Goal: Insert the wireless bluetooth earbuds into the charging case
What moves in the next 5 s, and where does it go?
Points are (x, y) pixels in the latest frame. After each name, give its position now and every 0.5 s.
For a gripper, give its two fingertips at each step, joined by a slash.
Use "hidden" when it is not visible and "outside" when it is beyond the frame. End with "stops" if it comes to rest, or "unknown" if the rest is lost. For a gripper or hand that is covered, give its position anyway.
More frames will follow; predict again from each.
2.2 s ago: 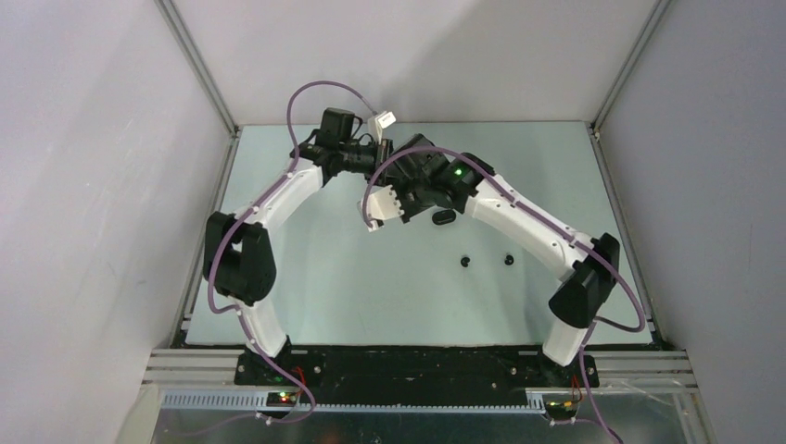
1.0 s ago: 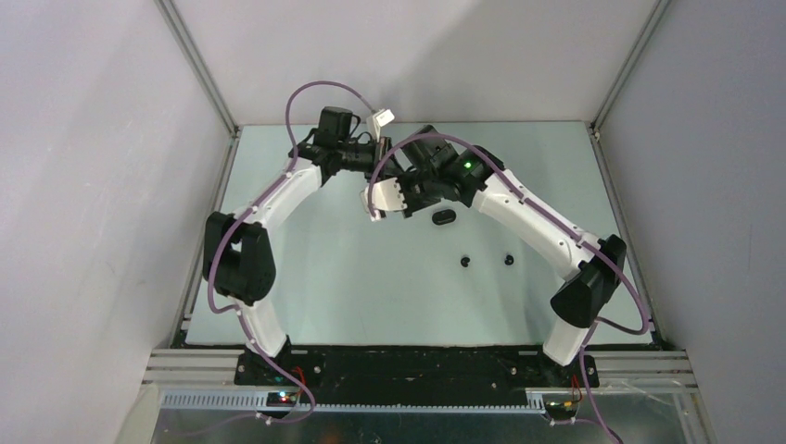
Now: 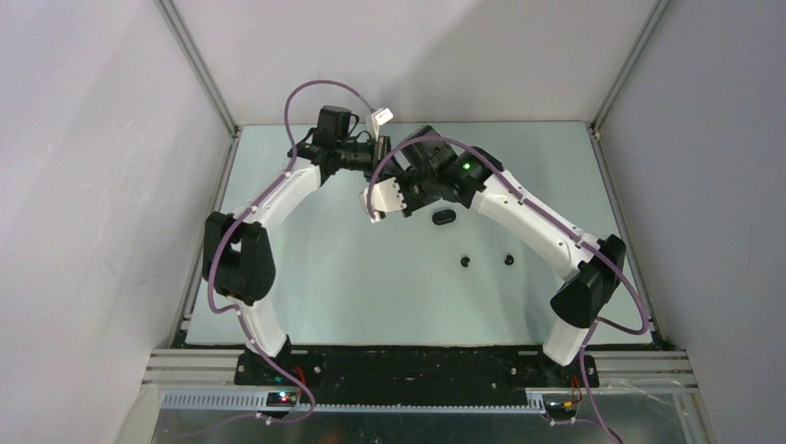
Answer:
white earbud charging case: hidden hidden hidden hidden (413, 188) (407, 185) (404, 192) (403, 197) (400, 199) (397, 203) (396, 212)
robot's left gripper: (411, 183)/(413, 183) (410, 182)/(412, 183) (410, 180)/(412, 181) (412, 182)/(414, 183) (410, 182)/(412, 183) (405, 178)/(406, 180) (402, 184)/(403, 187) (401, 187)/(402, 190) (400, 187)/(402, 190) (401, 187)/(401, 189) (390, 161)/(398, 168)
robot's right gripper: (410, 190)/(410, 190) (408, 191)/(408, 191) (409, 190)/(408, 188) (417, 178)/(414, 168) (440, 178)/(448, 160) (417, 184)/(420, 175) (406, 181)/(406, 176) (403, 184)/(404, 179) (406, 187)/(406, 185) (407, 192)/(407, 188) (404, 195)/(404, 195)

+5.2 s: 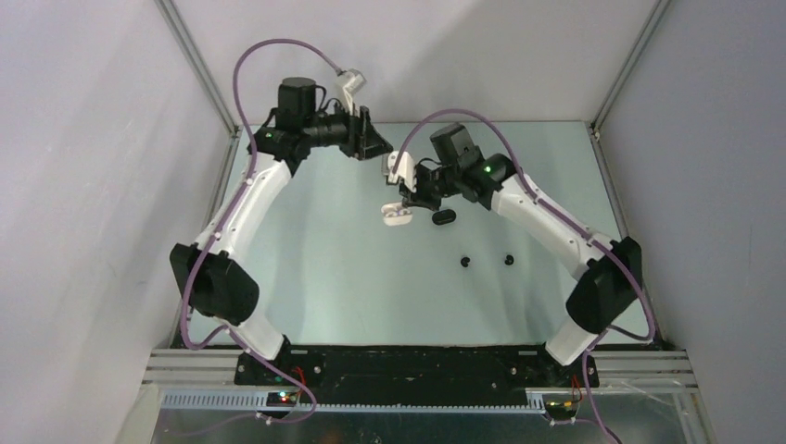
white earbud charging case: (395, 215) (393, 198) (390, 185) (388, 187) (387, 188) (392, 205) (400, 238) (403, 249) stops
robot's left gripper: (382, 141)/(393, 148) (377, 185)/(387, 192) (382, 184)/(388, 187) (384, 182)/(387, 183) (366, 173)/(379, 175) (339, 176)/(360, 175) (331, 179)/(353, 178) (332, 182)/(354, 180) (328, 181)/(350, 180) (315, 187)/(337, 185) (316, 188)/(338, 185)
robot's right gripper: (404, 202)/(404, 202) (399, 176)/(399, 176) (396, 172)/(396, 172) (396, 172)/(396, 172) (396, 172)/(396, 172) (400, 193)/(400, 193) (414, 242)/(414, 242) (416, 223)/(417, 216) (417, 255)/(411, 227) (412, 257)/(403, 231) (413, 259)/(405, 238)

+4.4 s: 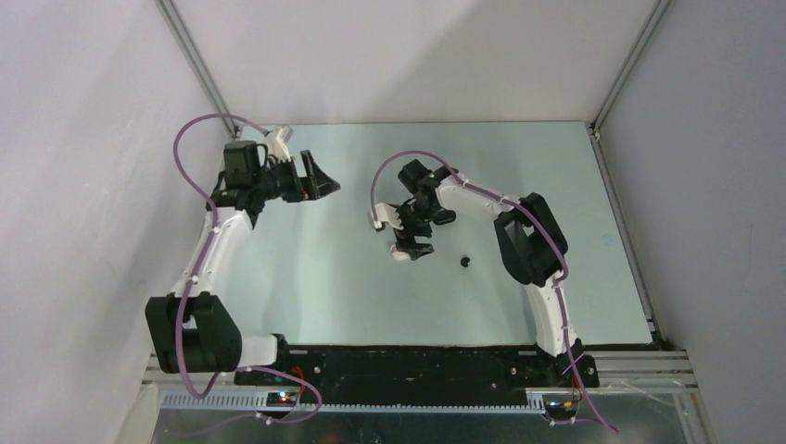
white earbud charging case: (403, 250) (402, 250) (402, 249) (403, 249) (404, 248) (409, 243) (410, 244) (410, 244) (410, 244) (407, 244) (400, 227)
robot's left gripper: (316, 187)/(338, 185) (316, 187)/(338, 185) (317, 188)/(339, 185) (318, 189)/(339, 185) (317, 192)/(339, 184) (320, 194)/(339, 186) (319, 195)/(339, 186) (322, 198)/(343, 191) (323, 201)/(344, 195) stops
robot's right gripper: (412, 258)/(404, 233) (412, 258)/(405, 236) (410, 254)/(407, 243) (411, 253)/(408, 241) (406, 260)/(405, 234) (404, 249)/(405, 239) (413, 201)/(425, 174) (418, 234)/(421, 220) (423, 251)/(424, 235) (414, 255)/(414, 239) (412, 249)/(412, 237)

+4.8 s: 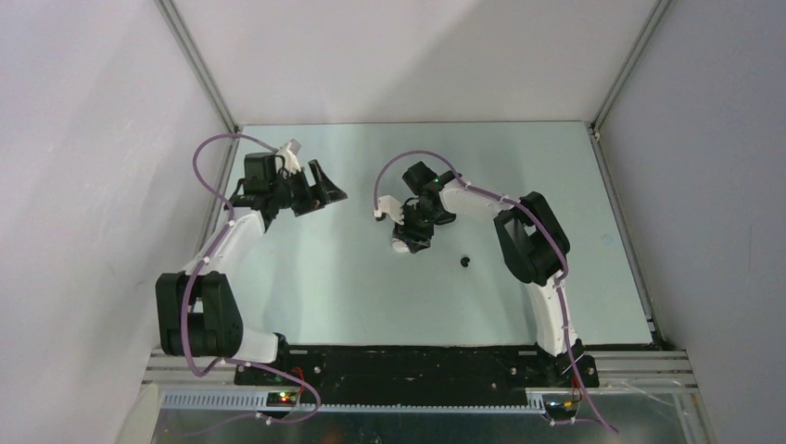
white earbud charging case: (404, 244) (395, 210) (387, 175) (383, 158) (383, 156) (383, 159) (383, 169) (382, 179) stops
robot's left gripper: (325, 204)/(345, 195) (338, 194)/(355, 187) (366, 155)/(379, 163) (373, 160)/(383, 166) (381, 158)/(386, 162) (385, 160)/(388, 163) (385, 168)/(388, 172) (379, 181)/(380, 188) (379, 184)/(381, 191) stops
robot's right gripper: (412, 251)/(412, 238) (411, 218)/(412, 205) (395, 173)/(399, 156) (391, 167)/(396, 151) (391, 167)/(395, 150) (390, 168)/(395, 151) (398, 169)/(403, 142) (389, 190)/(391, 170) (389, 184)/(392, 168) (392, 174)/(397, 158) (387, 189)/(390, 164)

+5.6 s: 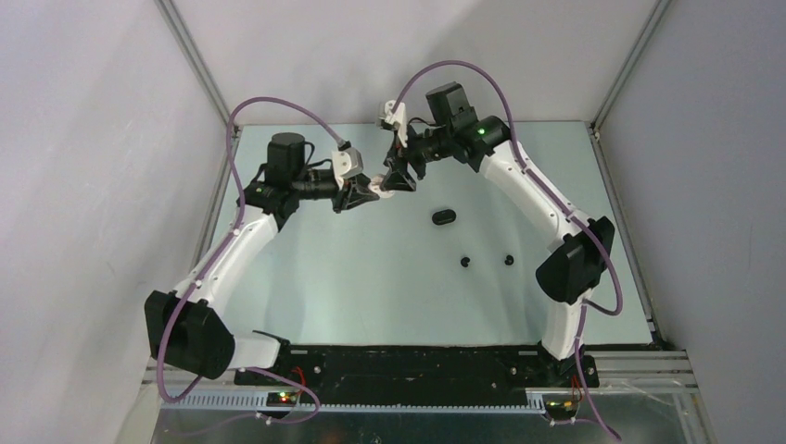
robot's right gripper: (381, 187)/(384, 166) (381, 186)/(385, 167) (383, 191)/(385, 167) (380, 194)/(381, 171) (378, 190)/(380, 173) (377, 189)/(379, 174) (376, 188)/(379, 175) (375, 187)/(378, 176) (375, 185)/(381, 164) (399, 194)/(400, 165) (385, 207)/(383, 177)

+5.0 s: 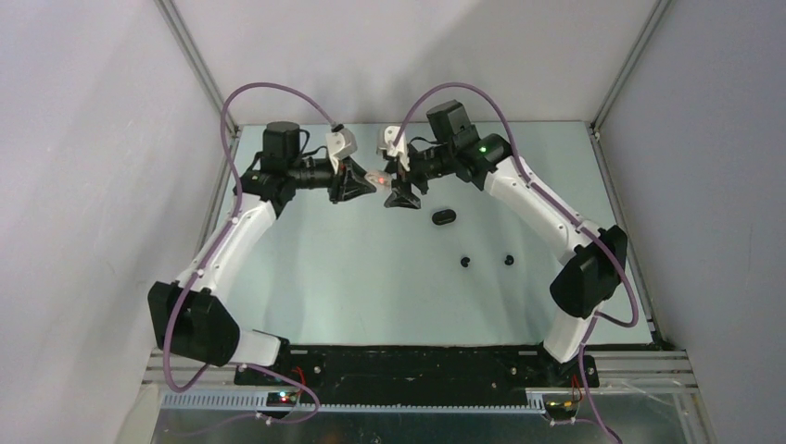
white earbud charging case: (378, 179) (382, 178) (379, 183) (376, 186) (374, 187) (375, 194) (375, 199) (375, 199) stops
robot's left gripper: (374, 181)/(376, 187) (376, 180)/(379, 183) (371, 186)/(374, 193) (373, 187)/(375, 195) (372, 188)/(373, 197) (369, 193)/(370, 202) (370, 198)/(371, 207) (370, 199)/(371, 208) (372, 195)/(373, 204) stops
robot's right gripper: (384, 205)/(383, 176) (384, 205)/(387, 175) (398, 170)/(403, 143) (382, 198)/(381, 169) (385, 183)/(387, 156) (385, 189)/(386, 161) (386, 216)/(380, 180) (378, 207)/(374, 172) (372, 207)/(368, 173) (370, 200)/(368, 172) (371, 200)/(370, 173)

